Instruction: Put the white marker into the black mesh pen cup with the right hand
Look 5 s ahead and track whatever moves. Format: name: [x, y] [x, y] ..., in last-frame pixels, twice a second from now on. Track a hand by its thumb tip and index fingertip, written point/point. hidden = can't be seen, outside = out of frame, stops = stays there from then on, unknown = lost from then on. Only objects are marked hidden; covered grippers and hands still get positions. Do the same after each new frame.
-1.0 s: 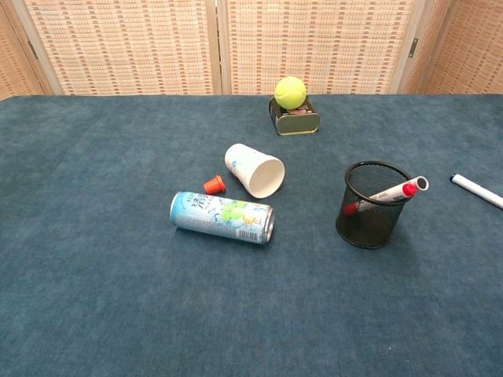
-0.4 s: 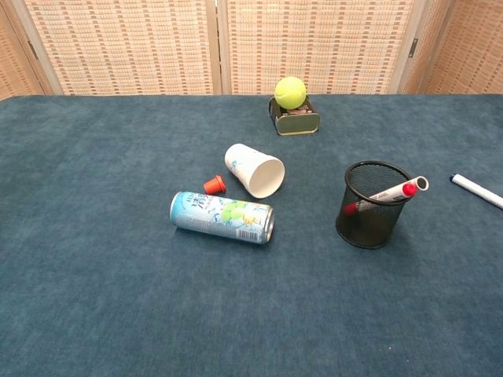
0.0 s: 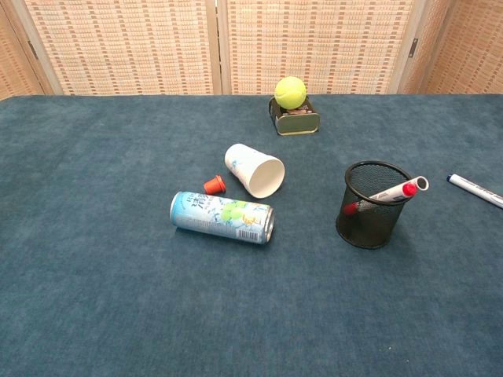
white marker with blue cap: [492, 197] [495, 196] [492, 195] [480, 187] [463, 168] [448, 144] [429, 144] [421, 161] [387, 167] [378, 166] [388, 167]
black mesh pen cup: [373, 204] [373, 204] [373, 204] [373, 204] [373, 204] [373, 204] [373, 204] [373, 204] [369, 202] [362, 197] [367, 199]
white marker with red cap: [379, 200] [379, 200] [379, 200] [379, 200] [379, 200] [379, 200] [379, 200] [379, 200] [375, 197] [354, 196] [371, 196]
white marker with black end: [387, 196] [387, 196] [387, 196] [387, 196] [387, 196] [387, 196] [387, 196] [387, 196] [382, 192] [365, 196] [378, 193]
right robot hand: outside outside outside [490, 201]/[498, 184] [472, 179]/[484, 163] [459, 152]/[465, 134] [444, 147]/[446, 129] [438, 162]/[436, 145] [406, 160]/[403, 145] [399, 158]/[395, 143] [413, 156]/[409, 142]

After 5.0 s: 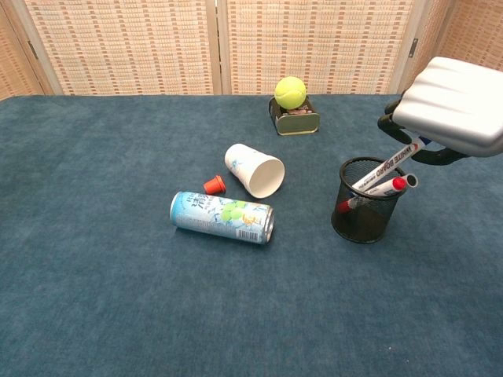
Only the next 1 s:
right robot hand: [413, 156]/[409, 142] [426, 159]/[405, 138] [454, 158]/[393, 97]

